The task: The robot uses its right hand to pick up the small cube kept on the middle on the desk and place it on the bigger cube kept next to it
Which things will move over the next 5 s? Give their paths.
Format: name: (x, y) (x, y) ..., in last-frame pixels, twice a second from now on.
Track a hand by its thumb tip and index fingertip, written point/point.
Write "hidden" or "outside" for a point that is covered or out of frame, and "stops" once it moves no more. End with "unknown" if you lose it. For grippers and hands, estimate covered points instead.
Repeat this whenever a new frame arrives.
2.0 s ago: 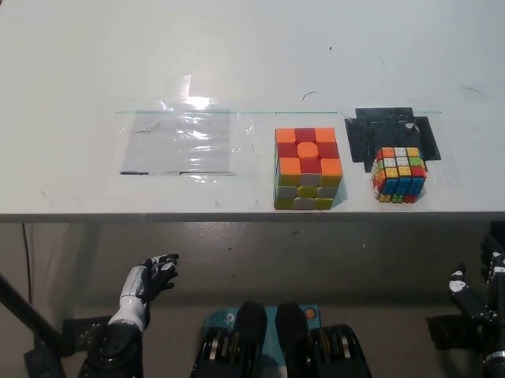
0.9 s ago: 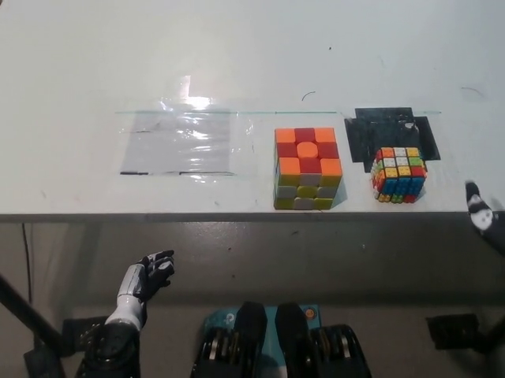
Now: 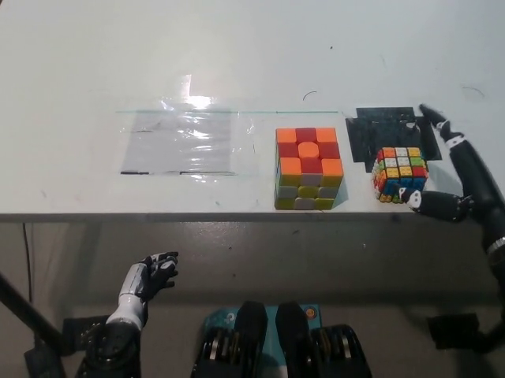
small multicolored puzzle cube: (399, 175) (399, 175) (399, 175) (399, 174) (400, 171) (403, 166) (404, 167) (401, 166) (399, 166) (396, 150) (397, 120)
left robot hand: (175, 261)/(178, 254) (171, 254)/(170, 246) (168, 250)/(169, 235) (159, 235)/(165, 222) (155, 225)/(169, 222) (155, 224)/(168, 220) (150, 224)/(166, 219) stops
right robot hand: (400, 191)/(421, 106) (391, 195)/(404, 123) (366, 175)/(376, 114) (356, 171)/(359, 114) (364, 166)/(366, 111) (380, 172)/(379, 113) (373, 167)/(368, 117) (370, 165)/(374, 154) (367, 163)/(372, 151) (365, 147)/(365, 140) (364, 118)/(361, 118)

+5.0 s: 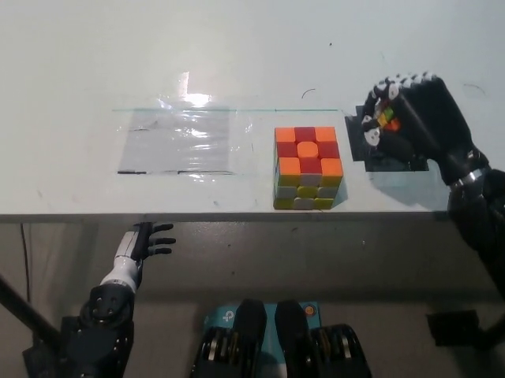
small multicolored puzzle cube: (399, 120) (362, 113) (333, 122) (322, 135) stops
right robot hand: (366, 118)/(364, 119) (328, 112)/(324, 111) (299, 122)/(295, 119) (290, 134)/(280, 125) (287, 137)/(268, 98) (267, 158)/(262, 79) (266, 169)/(258, 80) (260, 169)/(251, 76) (257, 167)/(251, 61) (306, 182)/(317, 60) (393, 201)/(425, 120)

